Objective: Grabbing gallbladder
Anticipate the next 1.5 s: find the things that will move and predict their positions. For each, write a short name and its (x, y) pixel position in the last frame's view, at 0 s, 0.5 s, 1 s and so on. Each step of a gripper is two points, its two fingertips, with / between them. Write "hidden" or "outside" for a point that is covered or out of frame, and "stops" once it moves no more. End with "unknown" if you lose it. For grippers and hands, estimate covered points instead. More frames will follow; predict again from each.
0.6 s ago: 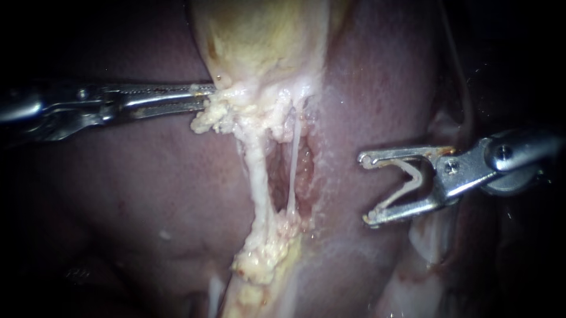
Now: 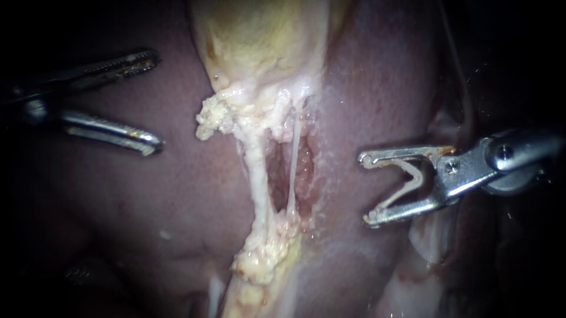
yellowish gallbladder: (263, 57) (268, 55) (265, 52) (250, 48)
left gripper: (157, 57)/(163, 147) (208, 83)/(214, 122) (226, 93)/(231, 101) (192, 78)/(197, 85)

